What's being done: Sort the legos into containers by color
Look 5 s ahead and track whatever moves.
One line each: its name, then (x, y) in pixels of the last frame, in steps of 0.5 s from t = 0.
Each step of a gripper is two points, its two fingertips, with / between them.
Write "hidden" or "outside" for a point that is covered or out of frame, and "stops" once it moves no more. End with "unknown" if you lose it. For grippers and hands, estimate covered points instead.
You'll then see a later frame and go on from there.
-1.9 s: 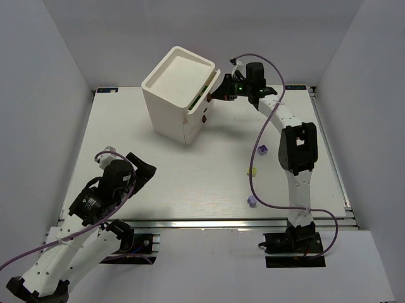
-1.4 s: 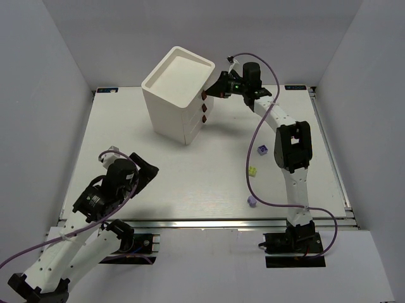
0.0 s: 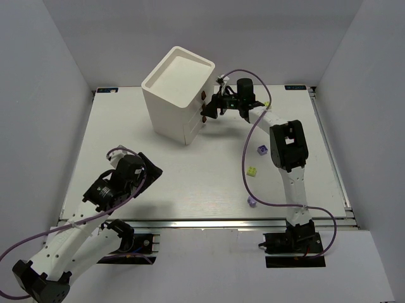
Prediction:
white drawer with brown handle: (192, 105) (192, 105) (204, 112) stops
lime green lego brick: hidden hidden hidden hidden (118, 191) (120, 189) (129, 182) (176, 143) hidden (209, 117) hidden
robot's left gripper: (146, 183)/(161, 170) (146, 182)/(161, 169) (142, 182)/(157, 167) (135, 181)/(148, 163) (123, 193)/(130, 174) (119, 196)/(124, 181) (128, 184)/(131, 179) (176, 148)/(180, 146) (207, 108)/(213, 108) (203, 108)/(217, 110) (199, 113)/(211, 114)
robot's right gripper: (200, 113)/(206, 107) (204, 110)/(204, 110) (221, 117)/(221, 117) (226, 124)/(233, 115) (248, 137)/(257, 126) (257, 138)/(267, 127) (261, 138)/(270, 129) (264, 138)/(268, 134) (267, 139)/(267, 139) (260, 149)/(270, 138) (248, 168)/(253, 156)

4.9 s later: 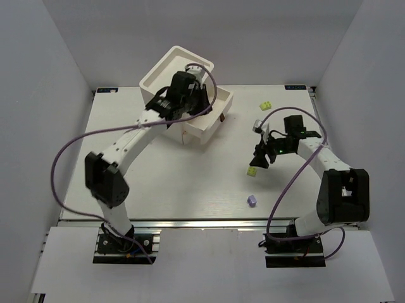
lime green lego brick: (252, 171) hidden hidden (240, 150) (213, 111) (207, 115) stops
robot's left gripper: (207, 108)/(212, 108) (185, 142)/(199, 141) (183, 152)/(196, 150) (181, 156)/(194, 153) (180, 157)/(193, 154) (180, 157)/(192, 153) (182, 156)/(192, 153) (184, 159)/(195, 155) (186, 159)/(197, 155) (188, 157)/(199, 154) (188, 157)/(200, 154)
robot's right gripper: (250, 164)/(254, 154) (250, 176)/(256, 163) (251, 174)/(255, 167) (238, 142)/(241, 136) (209, 108)/(213, 104) (208, 102)/(214, 97) (254, 89)/(271, 87) (263, 105)/(278, 104) (264, 94)/(277, 95) (262, 101)/(274, 101) (262, 106)/(273, 106)

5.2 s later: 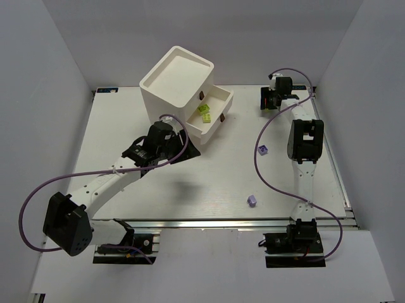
white drawer cabinet: (177, 95) (177, 95) (177, 95) (177, 95) (177, 95) (177, 95) (177, 95) (177, 95) (176, 94) (169, 93) (169, 93)
white drawer with brown handle: (190, 90) (190, 90) (190, 90) (190, 90) (190, 90) (190, 90) (190, 90) (190, 90) (189, 89) (182, 88) (182, 88)
white drawer with brown handle: (206, 112) (206, 112) (206, 112) (206, 112) (206, 112) (206, 112) (206, 112) (205, 112) (203, 110) (196, 108) (195, 108)
lime green lego brick: (203, 109) (203, 109) (203, 109) (203, 109) (203, 109) (203, 108) (203, 108) (203, 108) (200, 106) (193, 104) (192, 104)
lime green lego brick: (206, 118) (206, 118) (206, 118) (206, 118) (206, 118) (204, 120) (201, 122) (201, 122) (199, 119) (192, 117) (190, 117)
lime green lego brick: (266, 109) (266, 112) (263, 119) (257, 111) hidden (212, 114) (213, 111) (212, 111) (210, 109) (203, 107) (201, 106)
robot's left gripper: (188, 157)/(200, 153) (188, 156)/(199, 153) (187, 157)/(198, 154) (186, 157)/(197, 154) (186, 157)/(196, 154) (183, 156)/(194, 153) (191, 154)/(196, 153) (186, 156)/(193, 155) (177, 162)/(186, 159) (171, 163)/(183, 159) (182, 88)/(200, 88)
robot's right gripper: (262, 107)/(273, 106) (263, 111)/(273, 110) (259, 119)/(268, 117) (253, 111)/(261, 108) (217, 105)/(224, 99) (204, 106)/(213, 98) (223, 103)/(223, 103) (228, 119)/(228, 119) (220, 113)/(220, 113) (212, 111)/(212, 111) (211, 115)/(211, 115)

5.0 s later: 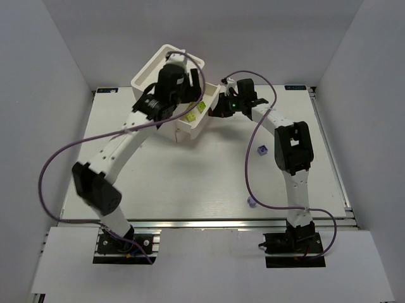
white drawer with brown handle: (195, 108) (195, 108) (191, 107) (187, 105) (184, 104) stops
white drawer with brown handle: (184, 116) (184, 116) (184, 116) (185, 117) (185, 117) (185, 117) (185, 117) (184, 117) (184, 117) (197, 121) (201, 123)
robot's left gripper: (181, 90)/(199, 89) (178, 89)/(195, 91) (181, 92)/(187, 92) (183, 93)/(188, 94) (184, 94)/(189, 95) (183, 94)/(192, 95) (183, 94)/(192, 95) (183, 94)/(192, 95) stops
robot's right gripper: (211, 115)/(211, 115) (211, 115)/(211, 115) (209, 114)/(209, 114) (199, 110)/(199, 110) (194, 110)/(194, 110) (199, 118)/(205, 115) (194, 116)/(201, 110) (193, 120)/(198, 114) (194, 118)/(194, 118) (213, 125)/(213, 125) (213, 130)/(221, 123)

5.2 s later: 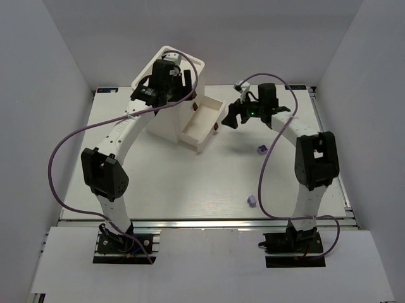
purple lego brick: (263, 150) (263, 150) (263, 150) (261, 146) (247, 124) (214, 108) (200, 121) hidden (199, 120) stops
robot's left gripper: (175, 94)/(192, 93) (188, 103)/(196, 102) (200, 139)/(212, 137) (209, 149)/(222, 148) (206, 156)/(219, 155) (192, 162)/(207, 159) (201, 160)/(215, 158) (233, 164)/(245, 163) (240, 192)/(255, 188) (242, 201)/(257, 196) (246, 204)/(258, 199)
robot's right gripper: (222, 122)/(231, 113) (249, 130)/(262, 125) (259, 153)/(273, 147) (262, 152)/(269, 149) (244, 121)/(249, 118) (204, 109)/(208, 105) (204, 114)/(209, 110) (261, 117)/(268, 116) (272, 129)/(280, 129) (275, 136)/(284, 135) (276, 139)/(284, 139)

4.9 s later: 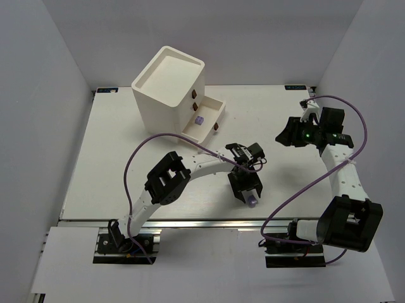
white drawer with brown handle: (201, 123) (201, 123) (201, 123) (201, 123) (201, 123) (201, 123) (201, 123) (201, 123) (201, 123) (193, 120) (186, 117)
purple lego brick: (252, 201) (252, 201) (226, 145) (206, 134) (191, 128) (189, 128) (189, 128) (189, 128) (189, 128) hidden hidden
robot's left gripper: (245, 202)/(259, 197) (251, 200)/(256, 198) (222, 143)/(227, 144) (192, 117)/(201, 118) (204, 112)/(205, 112) (183, 75)/(198, 76) (184, 87)/(197, 89) (184, 87)/(192, 88) stops
robot's right gripper: (276, 138)/(285, 138) (276, 139)/(285, 139) (276, 147)/(276, 147) (268, 153)/(271, 152) (256, 147)/(256, 147) (228, 126)/(231, 125) (217, 119)/(219, 119) (218, 120)/(218, 119) (219, 121)/(219, 121) (208, 120)/(208, 120) (199, 119)/(199, 119)

